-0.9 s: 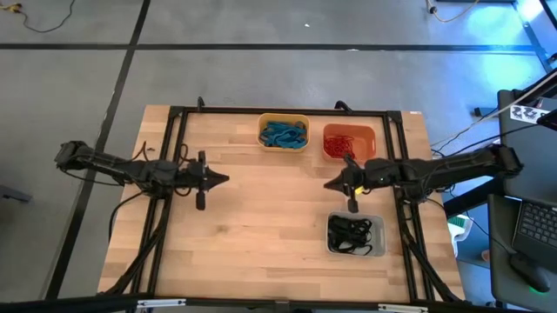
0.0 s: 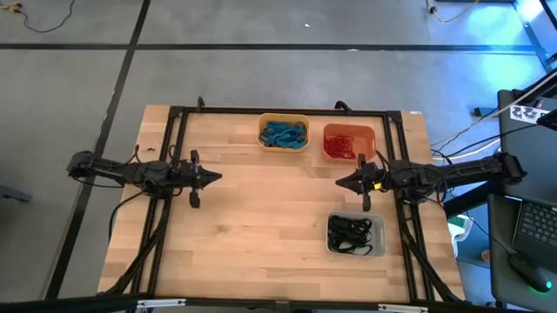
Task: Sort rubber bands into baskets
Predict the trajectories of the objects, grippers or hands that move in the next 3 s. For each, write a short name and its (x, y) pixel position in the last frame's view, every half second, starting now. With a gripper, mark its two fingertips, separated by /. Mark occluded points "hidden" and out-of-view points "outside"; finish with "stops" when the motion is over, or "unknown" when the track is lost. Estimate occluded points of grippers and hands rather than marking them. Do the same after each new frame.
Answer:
robot's right gripper: (335, 183)/(335, 182) (343, 184)/(343, 184) (347, 180)/(347, 180) (347, 188)/(347, 188) stops

